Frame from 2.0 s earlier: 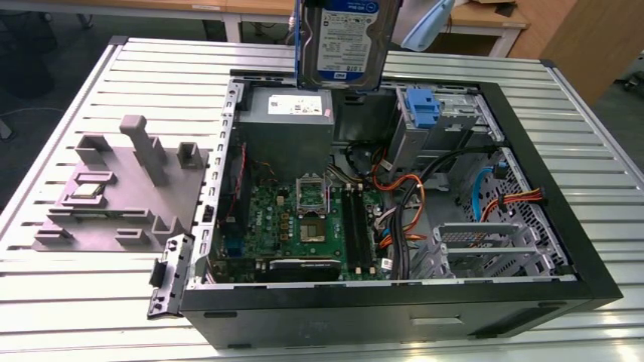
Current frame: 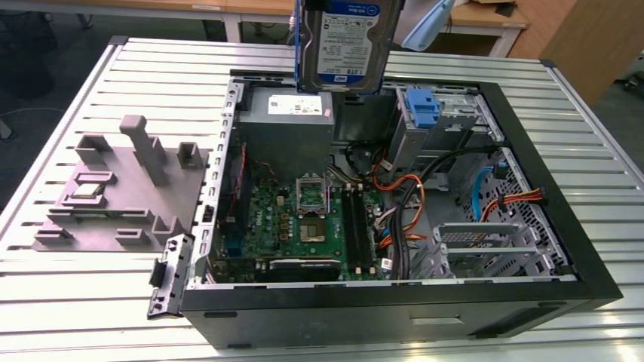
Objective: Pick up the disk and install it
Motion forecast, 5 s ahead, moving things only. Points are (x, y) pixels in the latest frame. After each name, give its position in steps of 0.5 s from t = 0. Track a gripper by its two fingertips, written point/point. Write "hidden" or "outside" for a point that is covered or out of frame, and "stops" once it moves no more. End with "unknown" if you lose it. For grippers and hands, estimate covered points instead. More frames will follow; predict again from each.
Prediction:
gripper: outside/(314, 10) outside/(314, 11) outside/(314, 11) outside/(314, 12) (314, 1)/(314, 14) (314, 2)/(315, 15) (314, 2)/(315, 16) (314, 4)/(315, 17) (314, 6)/(315, 19) stops

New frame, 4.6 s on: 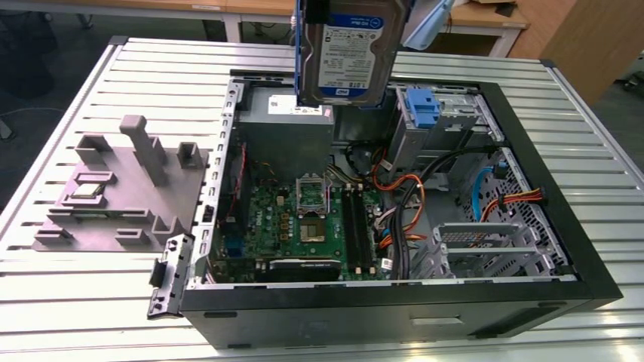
hard disk in blue caddy: (351, 45) (352, 47) (352, 48) (353, 50) (353, 51) (355, 54) (357, 57) (358, 59) (361, 61) (363, 63) (364, 66)
gripper: (315, 9)/(315, 23) (316, 10)/(315, 24) (316, 12)/(316, 26) (317, 14)/(316, 28) (317, 15)/(317, 29) (320, 19)/(319, 33) (322, 23)/(322, 37) (323, 26)/(323, 41) (327, 28)/(327, 42) (328, 30)/(328, 45) (330, 33)/(330, 48)

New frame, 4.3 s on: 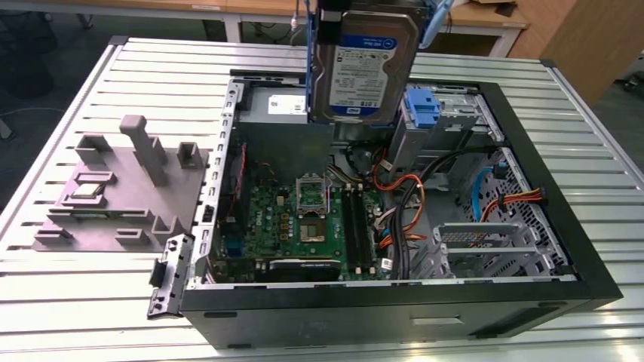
hard disk in blue caddy: (362, 62) (364, 65) (365, 67) (366, 69) (366, 69) (367, 70) (369, 75) (371, 80) (373, 85) (378, 90) (385, 94)
gripper: (327, 29)/(328, 44) (330, 31)/(330, 46) (331, 35)/(331, 50) (331, 37)/(331, 52) (331, 37)/(331, 52) (331, 37)/(331, 52) (331, 38)/(331, 53) (332, 41)/(332, 57) (333, 48)/(333, 64) (335, 58)/(335, 75) (347, 60)/(348, 77)

